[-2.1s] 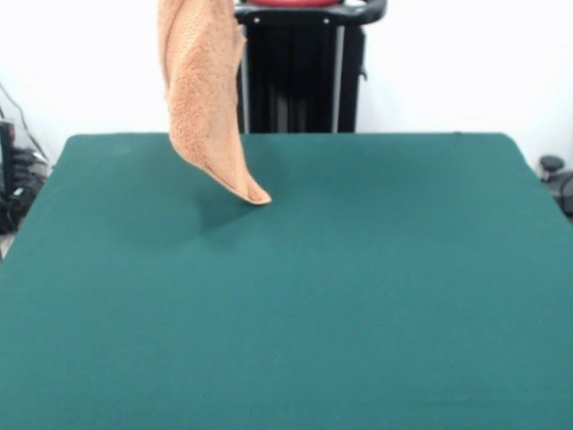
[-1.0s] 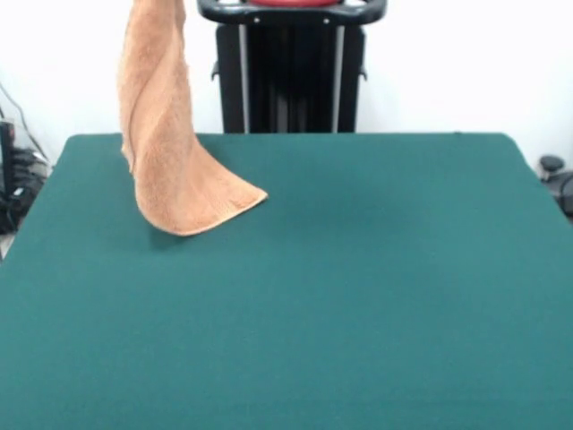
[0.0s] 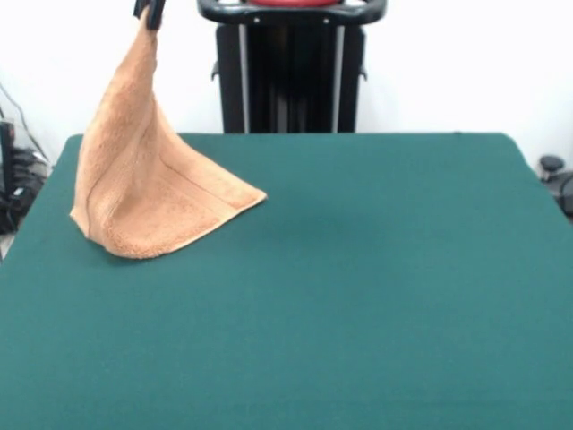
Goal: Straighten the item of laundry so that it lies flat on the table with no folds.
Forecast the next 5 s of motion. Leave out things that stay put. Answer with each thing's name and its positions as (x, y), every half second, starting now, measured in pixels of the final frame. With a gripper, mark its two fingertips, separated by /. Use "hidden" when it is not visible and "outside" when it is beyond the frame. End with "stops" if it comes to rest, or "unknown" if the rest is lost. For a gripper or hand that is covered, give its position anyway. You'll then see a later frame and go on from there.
orange towel: (147, 173) (140, 192) (139, 206) (151, 202) (159, 225) (171, 252) (187, 271) (205, 289) (261, 300) (345, 265) (417, 140)
gripper: (147, 29)/(147, 29) (150, 72)/(150, 72) (151, 125)/(151, 125) (174, 166)/(174, 166) (201, 203)/(201, 203) (233, 242)/(233, 242) (287, 283)/(287, 283) (306, 311)/(306, 311) (396, 228)/(396, 228) (427, 130)/(427, 130) outside

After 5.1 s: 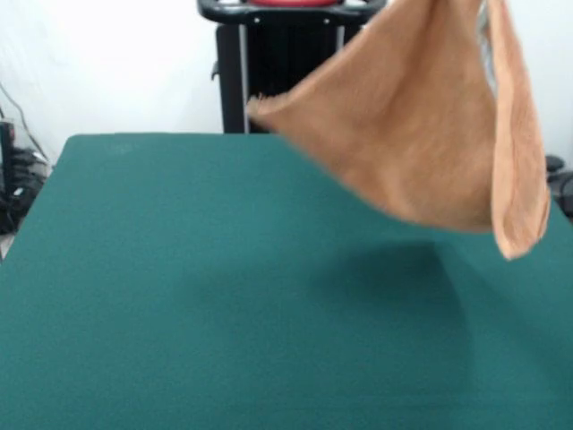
orange towel: (431, 114) (426, 79) (338, 91) (382, 97) (388, 138) (346, 148) (371, 150) (378, 158) (398, 173) (414, 195) (421, 212)
gripper: outside outside outside outside outside outside outside outside outside (494, 21)/(494, 21) (525, 58)/(525, 58)

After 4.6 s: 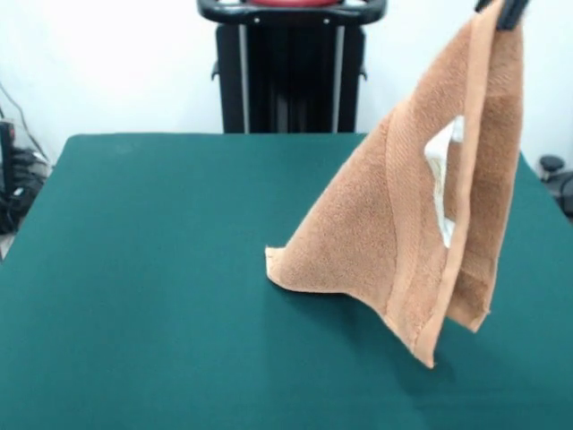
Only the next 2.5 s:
orange towel: (417, 202) (423, 216) (354, 184) (156, 222) (118, 256) (109, 271)
gripper: (503, 31)/(503, 31) (524, 57)/(524, 57) outside outside (48, 86)/(48, 86) (59, 168)/(59, 168)

